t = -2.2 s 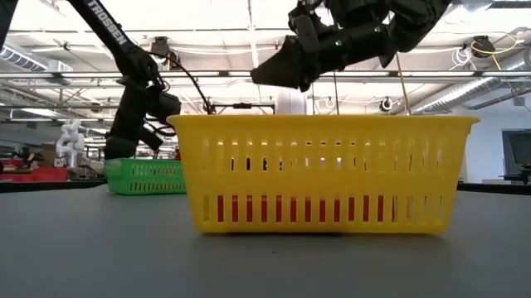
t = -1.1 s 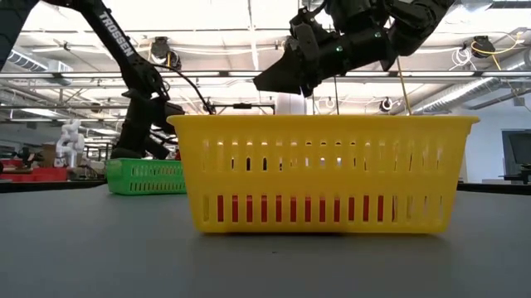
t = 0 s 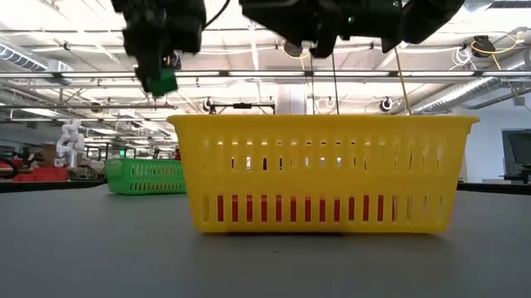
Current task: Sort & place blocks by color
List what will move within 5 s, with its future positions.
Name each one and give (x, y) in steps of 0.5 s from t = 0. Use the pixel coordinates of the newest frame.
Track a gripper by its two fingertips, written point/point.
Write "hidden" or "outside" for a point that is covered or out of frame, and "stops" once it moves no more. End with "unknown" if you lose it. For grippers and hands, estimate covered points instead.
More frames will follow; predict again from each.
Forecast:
green block: (163, 83) (220, 39) (240, 22) (240, 19) (238, 19) (237, 27) (248, 22) (256, 20) (264, 54) hidden hidden
robot's left gripper: (160, 95)/(157, 82) (214, 55)/(212, 38) (239, 36)/(235, 15) (241, 37)/(239, 17) (239, 38)/(237, 18) (234, 43)/(231, 24) (245, 36)/(243, 16) (252, 35)/(251, 14) (241, 32)/(240, 14) (222, 49)/(228, 42) (253, 94)/(261, 90)
robot's right gripper: (246, 15)/(243, 7) outside (251, 7)/outside (249, 8)/(243, 1) (242, 14)/(238, 6) (240, 25)/(239, 14) (241, 25)/(240, 16) (241, 22)/(240, 17) (245, 57)/(245, 52) (311, 100)/(311, 95) (370, 112)/(373, 110)

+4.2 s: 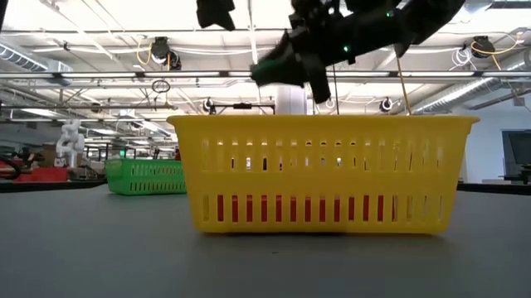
robot's left gripper: (234, 30)/(233, 12) (232, 65)/(238, 60) (264, 97)/(273, 92) (268, 111)/(277, 107) (278, 101)/(286, 96) (299, 62)/(298, 46) (295, 78)/(297, 64) (290, 89)/(293, 77) (285, 62)/(287, 47) (281, 53)/(281, 37) (280, 57)/(279, 41)
robot's right gripper: (253, 75)/(252, 70) (337, 105)/(339, 101) (379, 115)/(382, 114) (389, 130)/(394, 128) (382, 126)/(393, 124) (365, 112)/(370, 117) (373, 96)/(371, 109) (416, 70)/(399, 88) outside outside outside

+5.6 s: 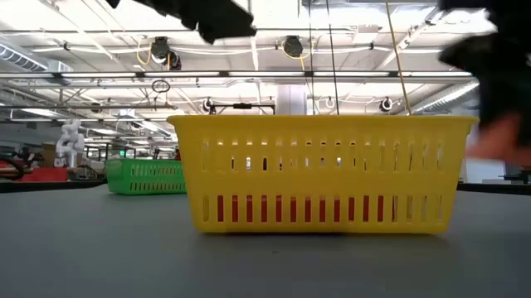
red triangular block: (503, 143) (325, 17) (289, 16) (287, 28) (286, 24) (284, 28) (248, 59) (207, 81) hidden hidden hidden
robot's left gripper: (256, 35)/(252, 23) (272, 22)/(266, 28) (274, 29)/(271, 27) (277, 17)/(275, 13) (277, 18)/(275, 14) (278, 14)/(277, 11) (250, 48)/(251, 50) (175, 91)/(179, 93) (169, 121)/(175, 125) (172, 125)/(184, 133) (254, 82)/(259, 73)
robot's right gripper: outside/(504, 141) (338, 7)/(336, 13) (295, 3)/(297, 3) (293, 28)/(294, 27) (290, 21)/(292, 21) (288, 16)/(291, 17) (290, 22)/(295, 21) (295, 38)/(302, 38) (290, 26)/(296, 33) (293, 34)/(299, 40) (339, 101)/(341, 104)

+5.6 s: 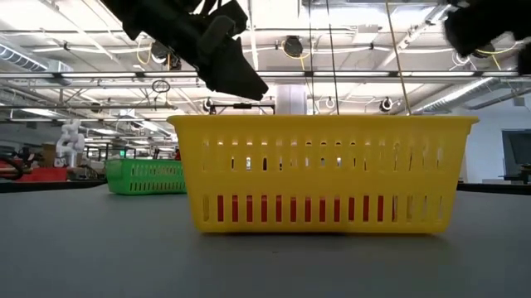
robot's left gripper: (263, 97)/(267, 89) (263, 97)/(267, 90) (263, 97)/(267, 90) (263, 97)/(267, 90) (263, 96)/(268, 89) (266, 92)/(271, 84) (263, 96)/(267, 88) (249, 111)/(252, 103) (239, 70)/(241, 59) (180, 58)/(178, 41) (156, 60)/(151, 48)
robot's right gripper: outside outside outside outside outside (491, 126)/(489, 127) (396, 125)/(400, 123) (386, 147)/(394, 144) (367, 132)/(376, 130) (337, 63)/(331, 79) (365, 75)/(365, 77)

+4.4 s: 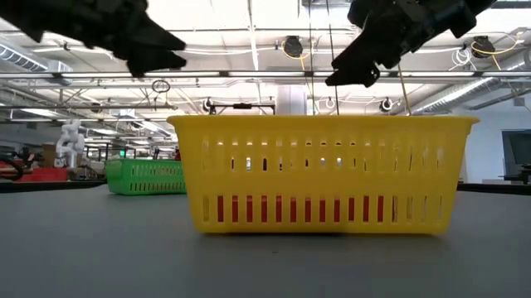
robot's left gripper: (189, 62)/(188, 46) (159, 60)/(152, 43) (147, 35)/(147, 35) (141, 56)/(140, 56) (126, 50)/(126, 50) (125, 58)/(125, 58) (127, 68)/(127, 68) stops
robot's right gripper: (332, 64)/(328, 80) (358, 66)/(355, 72) (394, 68)/(394, 68) (410, 69)/(410, 69) (421, 61)/(421, 61) (432, 57)/(432, 57) (417, 70)/(417, 70) (419, 97)/(419, 97) (420, 106)/(420, 106) stops

